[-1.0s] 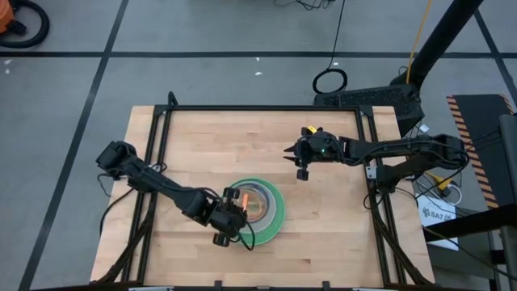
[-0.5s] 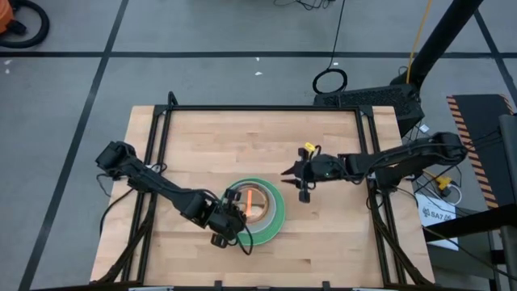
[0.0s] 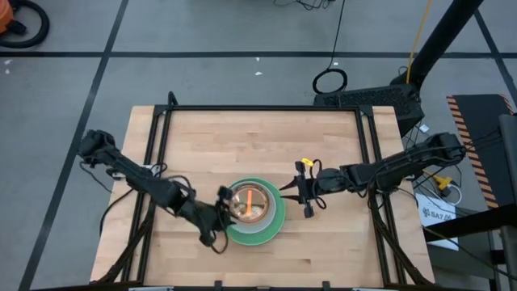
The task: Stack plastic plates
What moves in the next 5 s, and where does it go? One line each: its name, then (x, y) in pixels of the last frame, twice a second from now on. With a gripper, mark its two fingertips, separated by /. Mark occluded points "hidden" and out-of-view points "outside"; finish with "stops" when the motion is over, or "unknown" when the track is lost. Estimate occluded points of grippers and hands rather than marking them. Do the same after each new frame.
robot's left gripper: (239, 220)/(237, 225) (218, 192)/(217, 197) (204, 173)/(203, 177) (197, 162)/(197, 167) (201, 164)/(201, 168) (204, 169)/(204, 173) (205, 171)/(205, 175) (205, 169)/(205, 173) (205, 165)/(205, 168) stops
robot's right gripper: (280, 195)/(279, 189) (293, 187)/(292, 181) (306, 182)/(305, 176) (312, 177)/(312, 171) (316, 174)/(316, 168) (320, 171)/(320, 165) (323, 167)/(324, 162) (324, 163)/(325, 158) (321, 179)/(321, 174) (320, 172)/(320, 167) (320, 172)/(320, 167)

